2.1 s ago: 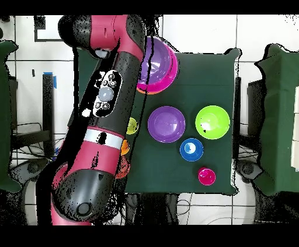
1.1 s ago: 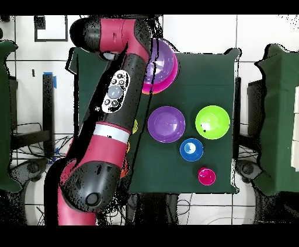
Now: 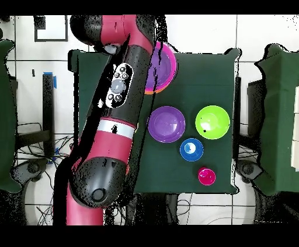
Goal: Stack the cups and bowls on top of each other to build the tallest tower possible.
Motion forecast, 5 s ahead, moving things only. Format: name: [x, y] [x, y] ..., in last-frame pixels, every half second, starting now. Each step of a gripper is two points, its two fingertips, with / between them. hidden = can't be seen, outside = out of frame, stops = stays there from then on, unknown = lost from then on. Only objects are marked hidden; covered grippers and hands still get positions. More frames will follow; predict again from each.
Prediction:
gripper: [134, 44]/[143, 47] [127, 53]/[136, 57] [128, 60]/[137, 65] [157, 61]/[165, 69] [179, 74]/[186, 82] [187, 87]/[194, 95] [194, 97]/[200, 104] [192, 101]/[199, 107] [192, 105]/[199, 110] [194, 107]/[202, 112] [196, 110]/[203, 115]

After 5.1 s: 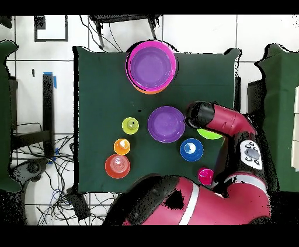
lime green bowl: [213, 122] [214, 123] [215, 124] [214, 121] [205, 114] [185, 97] [179, 80] [177, 63] [161, 65] [151, 73] [149, 74]
gripper: [196, 111]/[204, 116] [199, 115]/[203, 118] [203, 115]/[203, 115] [201, 113]/[201, 113] [191, 103]/[191, 103] [172, 89]/[172, 89] [162, 74]/[162, 74] [158, 56]/[158, 56] [146, 59]/[146, 59] [138, 66]/[138, 66] [137, 68]/[137, 68]

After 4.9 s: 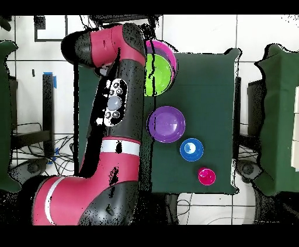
lime green bowl: [149, 75] [149, 72] [149, 70] [148, 68] [148, 68] [148, 68] [148, 68] [148, 68] [148, 68] hidden [148, 68]
gripper: [137, 68]/[137, 68] [135, 65]/[135, 65] [135, 65]/[135, 65] [133, 61]/[141, 63] [132, 56]/[141, 58] [133, 56]/[141, 58] [134, 54]/[143, 56] [133, 48]/[142, 51] [137, 51]/[146, 54] [151, 67]/[160, 72] [165, 83]/[174, 89]

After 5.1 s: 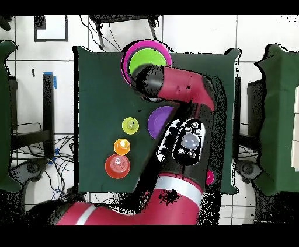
gripper: [166, 84]/[174, 89] [175, 98]/[182, 104] [185, 105]/[193, 110] [187, 104]/[195, 108] [175, 100]/[183, 103] [166, 100]/[174, 102] [164, 100]/[172, 102] [164, 99]/[172, 100] [165, 98]/[173, 99] [171, 99]/[180, 101] [181, 103]/[189, 104]

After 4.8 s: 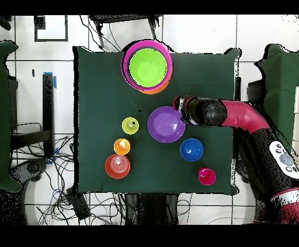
purple bowl: [166, 124] [166, 124] [166, 124] [166, 124] [166, 124] [166, 123] [164, 122] [161, 120] [148, 120] [138, 119] [130, 101]
gripper: [175, 100]/[184, 102] [182, 105]/[190, 106] [178, 112]/[186, 113] [175, 117]/[183, 117] [175, 117]/[182, 117] [178, 117]/[179, 117] [177, 115]/[178, 115] [176, 115]/[176, 115] [166, 114]/[166, 114] [156, 115]/[156, 115] [149, 99]/[149, 99]

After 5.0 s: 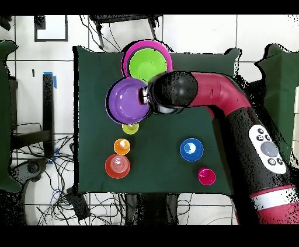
purple bowl: [130, 101] [121, 73] [124, 53] [133, 48] [137, 52] [140, 54] [145, 52] [148, 52] [152, 58] [158, 64] [161, 69]
gripper: [149, 98]/[149, 98] [142, 73]/[142, 73] [142, 52]/[142, 52] [153, 48]/[153, 48] [156, 54]/[156, 54] [158, 56]/[158, 56] [162, 59]/[162, 59] [165, 59]/[165, 59] [165, 61]/[165, 61] [175, 67]/[175, 67] [178, 72]/[178, 72]

